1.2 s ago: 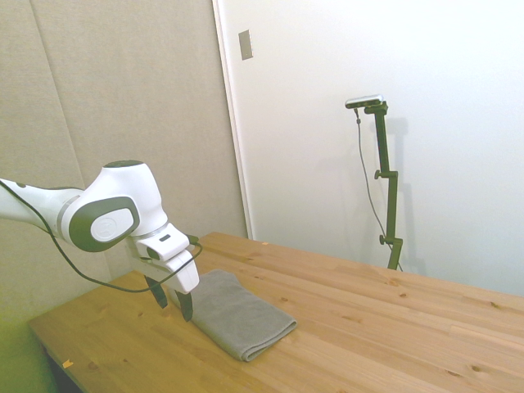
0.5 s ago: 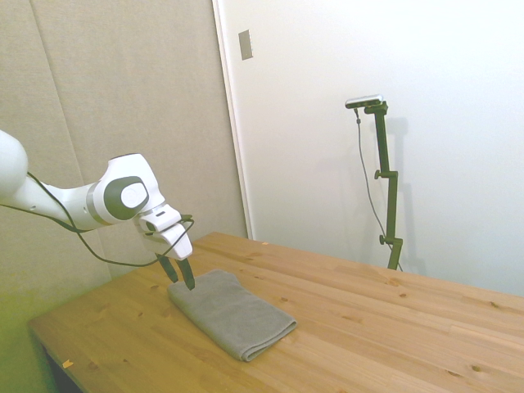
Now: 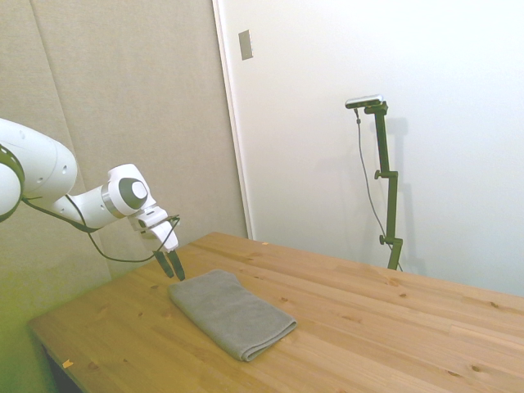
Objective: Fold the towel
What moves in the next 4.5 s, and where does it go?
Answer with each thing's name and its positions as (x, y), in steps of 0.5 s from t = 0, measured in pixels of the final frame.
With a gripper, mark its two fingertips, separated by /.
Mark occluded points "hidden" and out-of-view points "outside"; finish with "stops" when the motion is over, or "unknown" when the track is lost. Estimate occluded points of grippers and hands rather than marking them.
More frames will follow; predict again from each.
gray towel: (232, 313) (232, 313) (232, 313) (232, 313) (232, 313) (234, 314) (236, 315) (233, 311) (233, 306) (246, 310)
gripper: (182, 277)/(172, 275) (182, 279)/(173, 278) (185, 283)/(176, 284) (189, 284)/(180, 284) (190, 287)/(181, 289) (191, 291)/(184, 293) (190, 295)/(185, 296) (185, 280)/(185, 280) (192, 259)/(192, 259) (227, 268)/(227, 268)

